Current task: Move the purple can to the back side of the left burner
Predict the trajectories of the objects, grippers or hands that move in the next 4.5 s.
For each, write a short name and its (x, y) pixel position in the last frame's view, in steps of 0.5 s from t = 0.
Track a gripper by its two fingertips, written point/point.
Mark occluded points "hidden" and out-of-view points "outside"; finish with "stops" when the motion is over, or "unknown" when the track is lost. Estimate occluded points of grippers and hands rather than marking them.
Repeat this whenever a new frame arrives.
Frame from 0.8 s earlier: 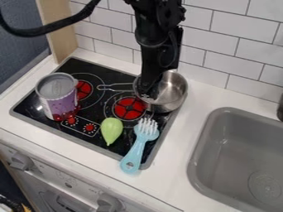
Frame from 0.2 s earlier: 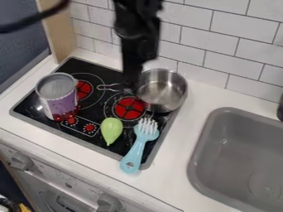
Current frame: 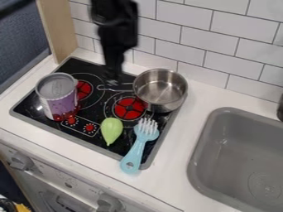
purple can: (58, 96) (58, 96) (58, 96) (59, 96) (77, 85) (85, 69) (88, 57) stops
black robot gripper: (110, 74)/(113, 88) (47, 89)/(67, 105) (10, 109)/(41, 124) (25, 114)/(58, 125) (49, 100)/(81, 108) (61, 83)/(91, 89) (66, 70)/(95, 74) (54, 46)/(85, 53) (45, 32)/(78, 40) (44, 30)/(76, 40)

